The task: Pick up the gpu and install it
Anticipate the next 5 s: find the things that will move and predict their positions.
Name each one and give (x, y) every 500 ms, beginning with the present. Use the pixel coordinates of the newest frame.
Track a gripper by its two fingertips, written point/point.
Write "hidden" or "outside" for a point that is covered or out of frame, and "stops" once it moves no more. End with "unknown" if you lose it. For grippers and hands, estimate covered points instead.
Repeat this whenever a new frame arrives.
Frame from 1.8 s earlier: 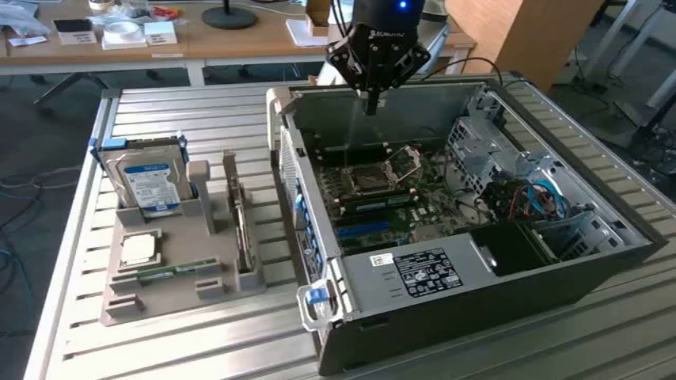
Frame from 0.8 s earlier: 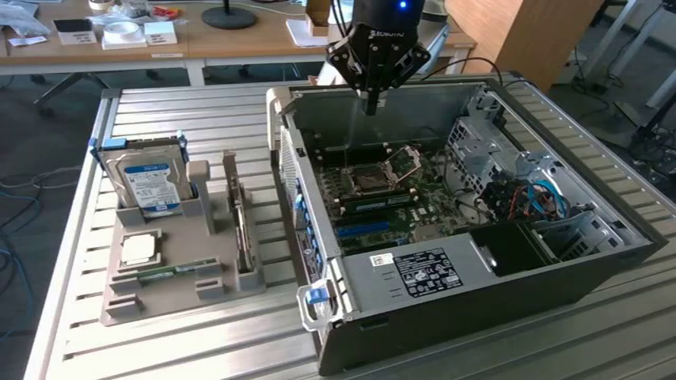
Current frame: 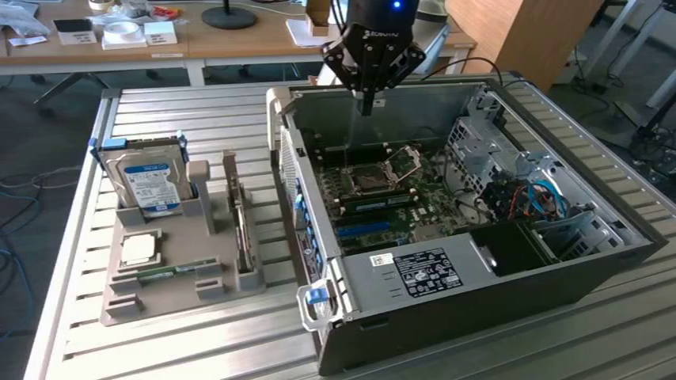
gripper: (364, 112)/(364, 112) (361, 112)/(360, 113) (355, 113)/(355, 113) (349, 114)/(348, 114) (339, 115)/(339, 115) (327, 116)/(327, 116) (314, 118)/(313, 118) (300, 120)/(299, 120) (283, 121)/(283, 122) (269, 123)/(269, 123) (256, 125)/(256, 125)

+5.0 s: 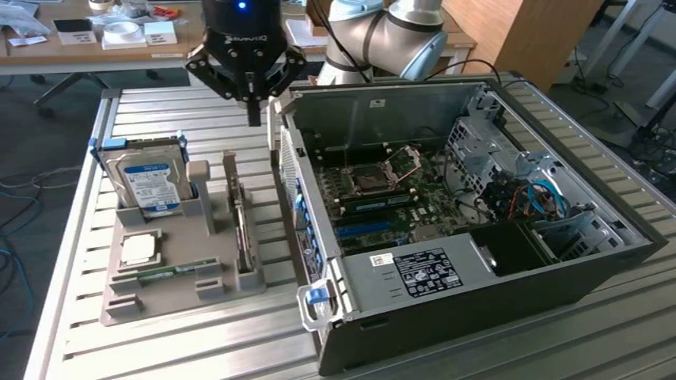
gripper: (256, 125)/(256, 125) (245, 126)/(245, 126) (236, 128)/(235, 128) (231, 129)/(230, 129) (231, 129)/(230, 129) (231, 133)/(230, 133) (232, 139)/(231, 139) (232, 145)/(232, 145) (233, 151)/(232, 151) stops

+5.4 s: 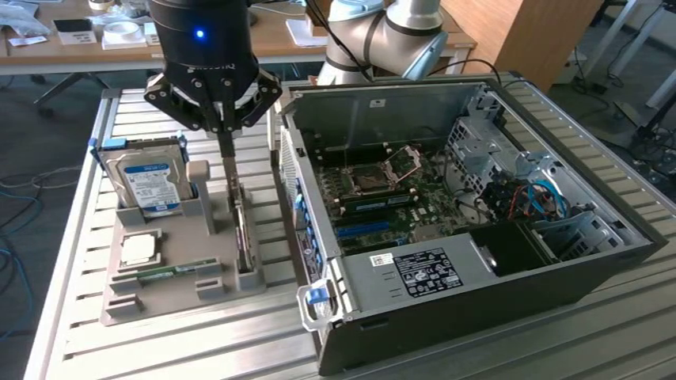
gripper: (230, 156)/(230, 156) (230, 156)/(230, 156) (230, 156)/(229, 156) (240, 155)/(219, 157) (245, 154)/(214, 156) (247, 156)/(213, 159) (247, 162)/(215, 165) (248, 167)/(216, 170) (249, 173)/(217, 176) (249, 178)/(218, 181) (250, 182)/(219, 185)

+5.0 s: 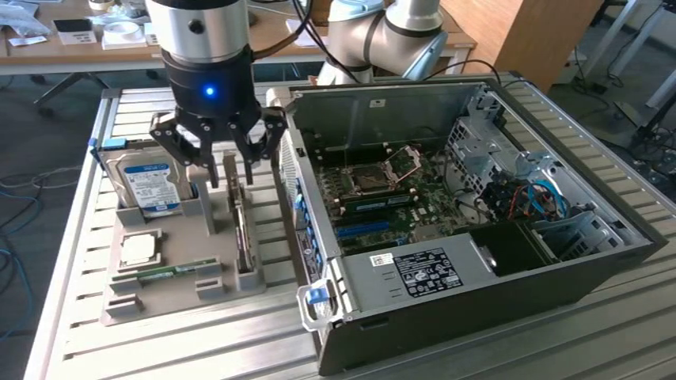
gripper: (250, 182)/(219, 185) (250, 185)/(220, 188) (250, 185)/(220, 188) (251, 188)/(220, 191) (251, 193)/(221, 196) (252, 197)/(222, 201) (252, 199)/(223, 203) (252, 200)/(223, 204) (252, 204)/(224, 208) stops

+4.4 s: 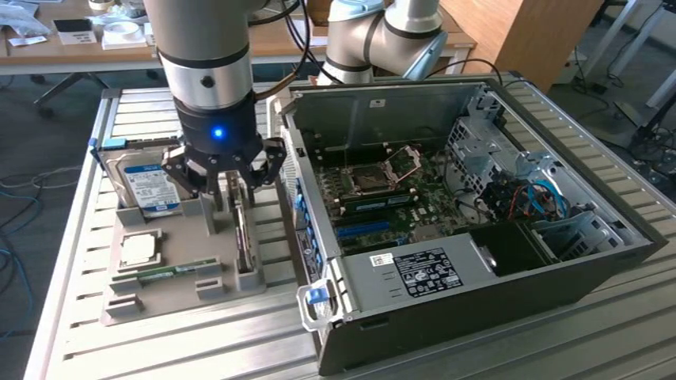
gripper: (252, 205)/(224, 209) (253, 207)/(225, 211) (253, 210)/(225, 214) (254, 212)/(226, 216) (254, 216)/(227, 220) (255, 218)/(227, 222) (255, 221)/(228, 225) (255, 225)/(229, 229) stops

